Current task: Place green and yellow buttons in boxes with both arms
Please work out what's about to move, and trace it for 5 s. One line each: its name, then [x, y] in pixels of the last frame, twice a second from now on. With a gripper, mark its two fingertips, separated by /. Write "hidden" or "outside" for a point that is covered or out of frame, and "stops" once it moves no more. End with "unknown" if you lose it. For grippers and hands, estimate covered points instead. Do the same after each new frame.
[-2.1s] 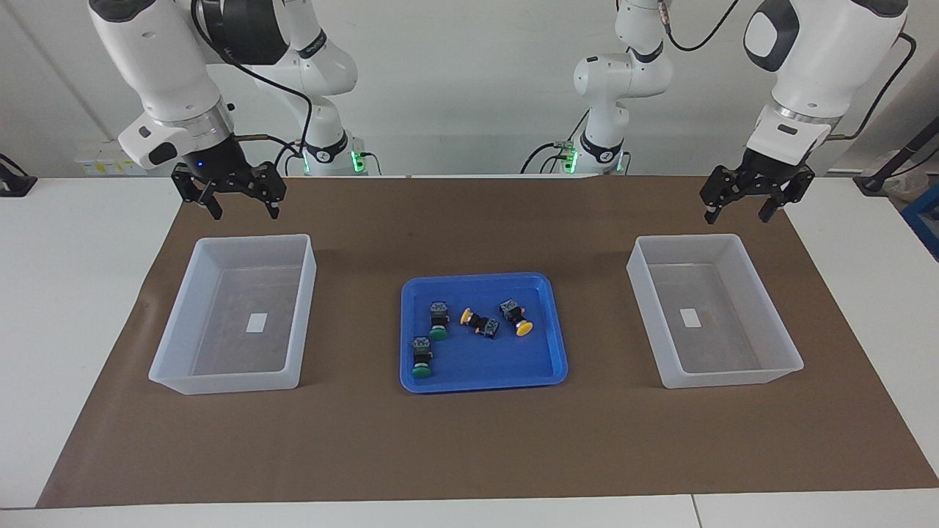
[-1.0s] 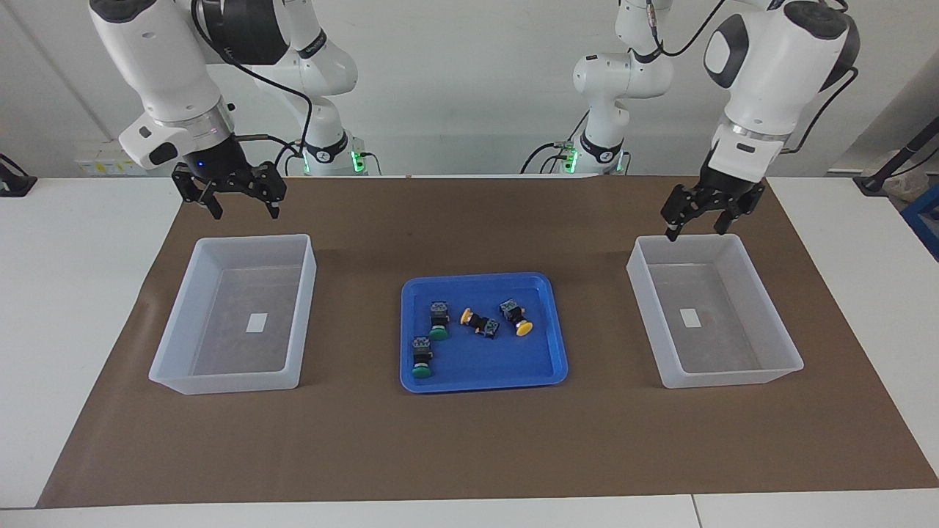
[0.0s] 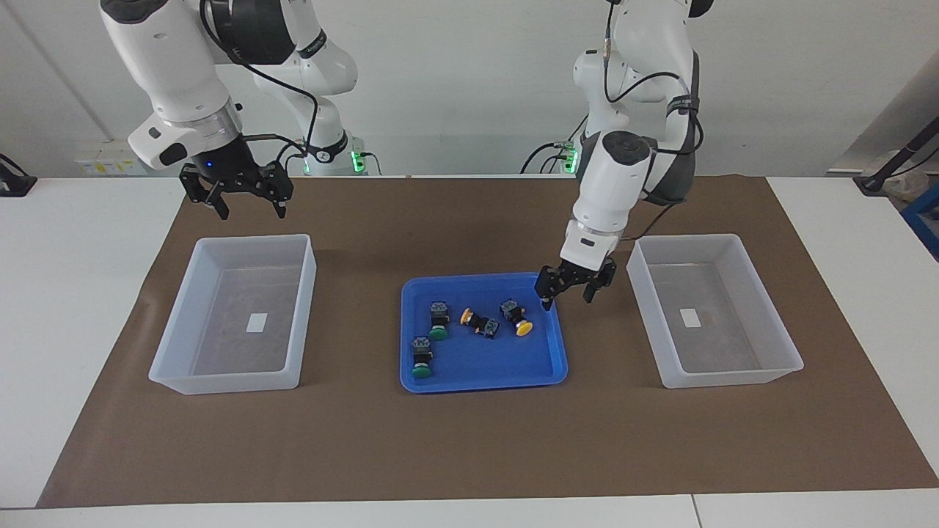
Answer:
yellow button: [516, 317] [516, 317] [516, 317] [516, 317] [516, 317] [517, 317] [539, 316] [609, 307] [678, 297] [703, 301] [682, 310]
green button: [439, 320] [439, 320] [439, 320] [439, 320] [439, 320] [439, 320] [439, 320] [439, 320] [439, 320] [435, 318] [411, 311]
robot's left gripper: [551, 308]/[588, 300] [508, 314]/[543, 308] [515, 318]/[534, 314] [509, 328]/[534, 324] [509, 331]/[532, 328] [512, 331]/[527, 329] [525, 333]/[540, 330] [606, 316]/[621, 310] [685, 308]/[702, 304] [697, 315]/[713, 312] [679, 323]/[694, 321]
robot's right gripper: [227, 215]/[280, 214] [227, 217]/[280, 216] [232, 218]/[285, 216] [233, 218]/[285, 216] [257, 233]/[309, 229] [344, 248]/[392, 244] [384, 285]/[429, 281] [398, 302]/[440, 298] [413, 313]/[450, 308] [431, 316]/[456, 312] [409, 304]/[427, 303]

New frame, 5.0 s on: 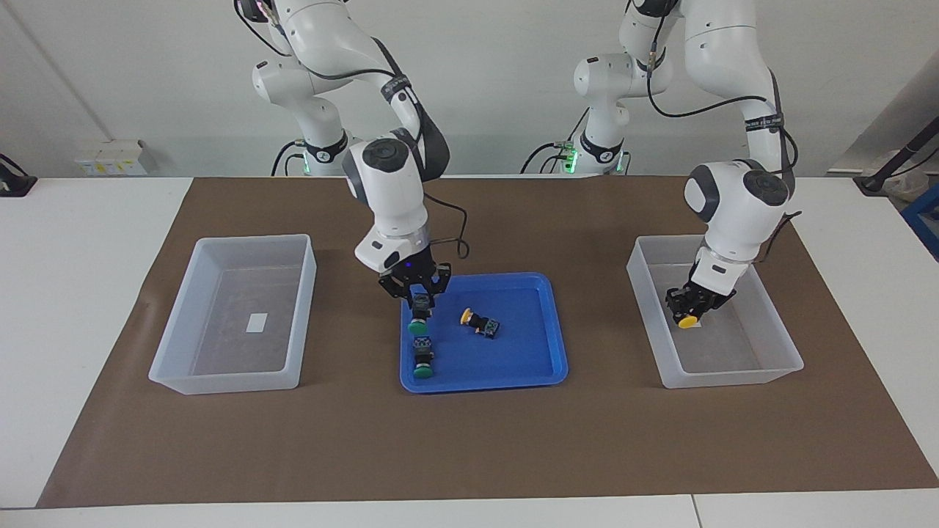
green button: [420, 312] [330, 302] [248, 308] [244, 312] [258, 315] stops
yellow button: [480, 323] [480, 323] [480, 323] [480, 323] [480, 323] [480, 323] [480, 323] [480, 323] [481, 321] [482, 319] [511, 330]
robot's left gripper: [680, 322]/[695, 320] [677, 328]/[702, 325] [699, 317]/[742, 311] [613, 325]/[647, 307] [548, 328]/[573, 304] [492, 335]/[509, 309] [489, 341]/[500, 315] [475, 336]/[487, 311] [476, 336]/[487, 314] [478, 333]/[484, 321] [503, 345]/[509, 332]
robot's right gripper: [413, 307]/[431, 305] [326, 292]/[345, 293] [235, 297]/[254, 298] [247, 303]/[265, 304] [242, 307]/[278, 306] [242, 317]/[290, 313] [316, 333]/[364, 329] [371, 360]/[417, 356] [401, 362]/[436, 359] [410, 362]/[443, 357] [413, 364]/[443, 359]

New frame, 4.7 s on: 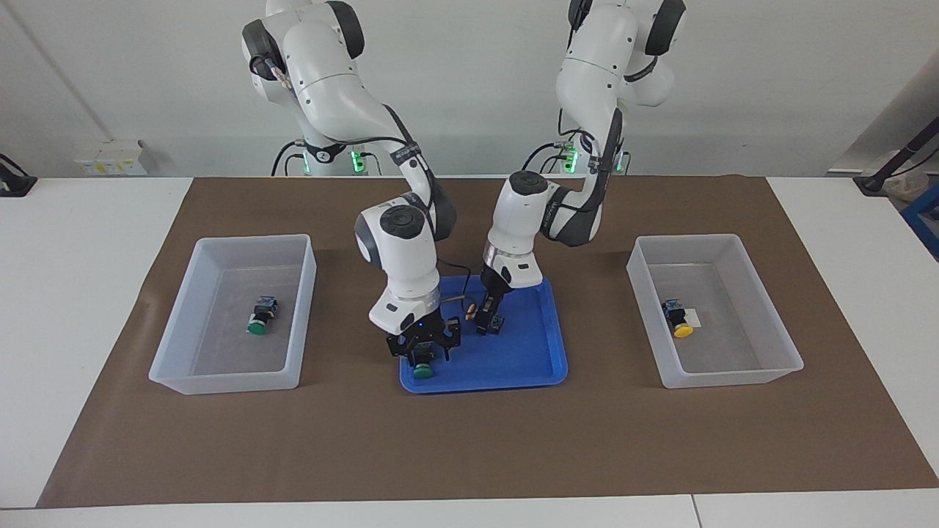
yellow button: [486, 320] [530, 337] [586, 349] [665, 328] [735, 313] [732, 313] [720, 315] [710, 318] stops
green button: [423, 356] [427, 355] [379, 337] [275, 310] [223, 303] [229, 316] [235, 325] stops
robot's left gripper: [481, 335]/[487, 323] [527, 355]/[533, 340] [587, 368]/[591, 351] [668, 345]/[676, 330] [727, 326]/[742, 316] [738, 318]/[757, 313] [709, 321]/[727, 318] [700, 319]/[735, 315] [721, 304]/[762, 300] [717, 264]/[762, 263] [688, 249]/[736, 251]
robot's right gripper: [412, 364]/[445, 359] [419, 363]/[436, 361] [369, 341]/[389, 342] [252, 306]/[272, 308] [218, 307]/[237, 307] [225, 326]/[243, 325] [223, 330]/[250, 329] [201, 325]/[247, 324] [176, 288]/[227, 291] [195, 261]/[251, 265] [196, 259]/[251, 264]

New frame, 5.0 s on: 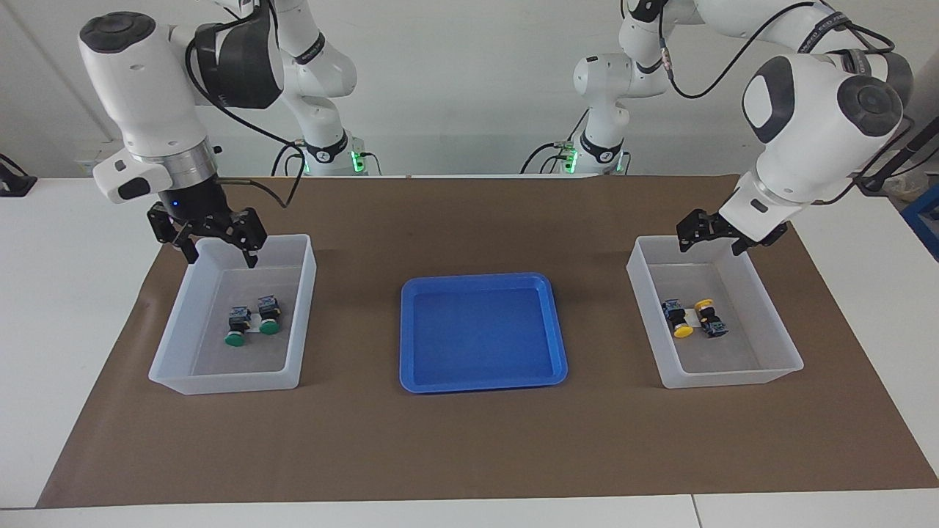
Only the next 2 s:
robot's left gripper: [686, 247]/[735, 250] [673, 216]/[721, 218] [689, 207]/[736, 209] [695, 207]/[743, 209] [699, 208]/[748, 210]
robot's right gripper: [195, 259]/[250, 263] [203, 236]/[259, 240] [198, 211]/[252, 215] [203, 209]/[256, 212] [212, 214]/[265, 214]

